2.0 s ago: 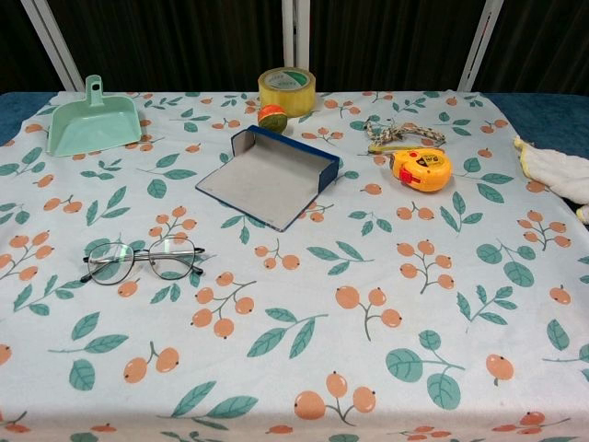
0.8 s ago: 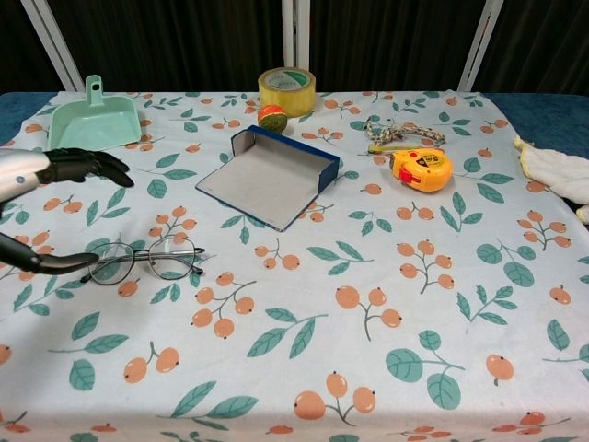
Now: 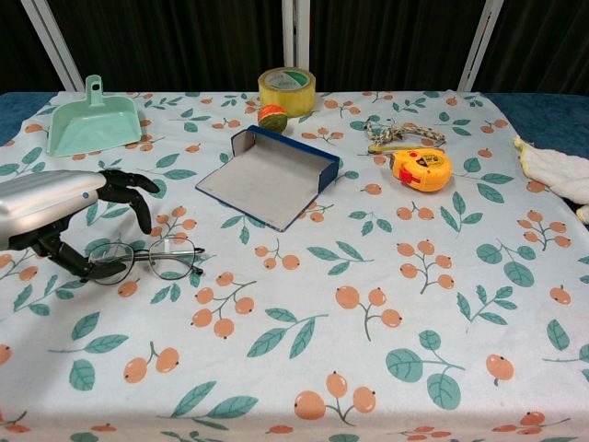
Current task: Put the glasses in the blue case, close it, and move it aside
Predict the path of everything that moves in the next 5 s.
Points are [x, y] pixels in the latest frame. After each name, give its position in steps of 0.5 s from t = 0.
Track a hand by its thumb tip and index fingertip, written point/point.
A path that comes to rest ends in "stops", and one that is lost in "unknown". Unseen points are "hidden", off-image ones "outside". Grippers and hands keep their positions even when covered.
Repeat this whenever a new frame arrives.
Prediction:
thin-framed glasses: [143, 261] [143, 261] [136, 261] [134, 257] [148, 233] [203, 190] [249, 165] [272, 161] [283, 164] stops
silver and black robot hand: [124, 266]/[147, 231] [142, 263]/[156, 242] [140, 258]/[144, 247] [138, 251]/[137, 245] [151, 227]/[150, 221] [205, 183]/[207, 178] [251, 158]/[253, 153] [275, 154]/[276, 149] [284, 158]/[287, 153] [268, 163]/[284, 146] [238, 163]/[285, 95]

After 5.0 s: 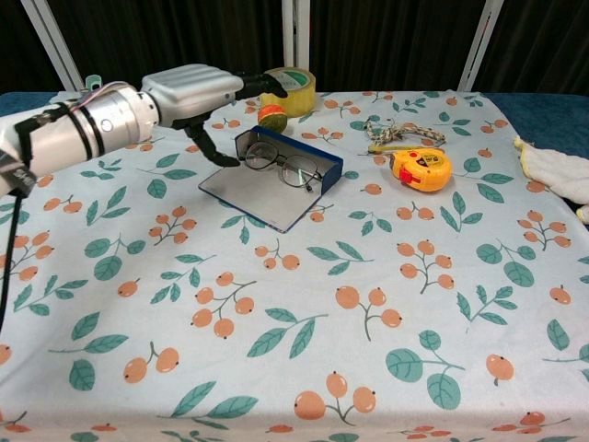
thin-framed glasses: [282, 165] [282, 165] [282, 165] [282, 165] [285, 163] [295, 158] [308, 154] [311, 152] [288, 162] [207, 186] [178, 198]
blue folding glasses case: [273, 179] [273, 179] [273, 179] [273, 179] [276, 176] [288, 169] [305, 161] [312, 157] [286, 164] [198, 184] [171, 201]
silver and black robot hand: [238, 163]/[285, 95] [184, 217]/[240, 142] [203, 216]/[258, 146] [219, 203]/[265, 156] [224, 197]/[258, 170] [236, 186]/[264, 160] [258, 177]/[278, 155] [275, 171]/[283, 161] [249, 167]/[252, 161] [152, 171]/[156, 165] [130, 191]/[136, 183]

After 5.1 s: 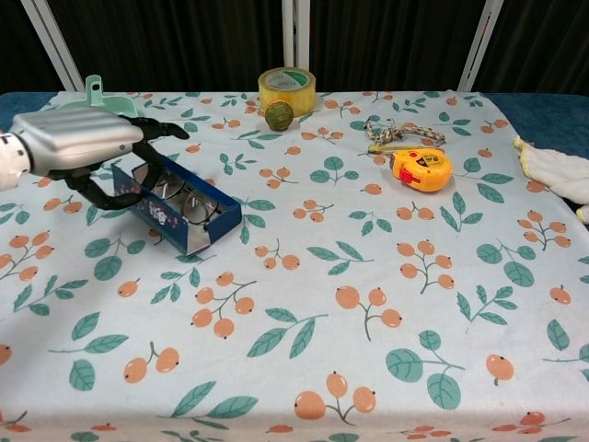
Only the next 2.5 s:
thin-framed glasses: [182, 198] [209, 179] hidden hidden hidden hidden
blue folding glasses case: [178, 203] [204, 181] [220, 166] stops
silver and black robot hand: [140, 196]/[146, 188] [171, 168]/[179, 158] [201, 144]/[207, 134] [215, 141]/[226, 117] [212, 139]/[250, 64] [185, 131]/[221, 41]

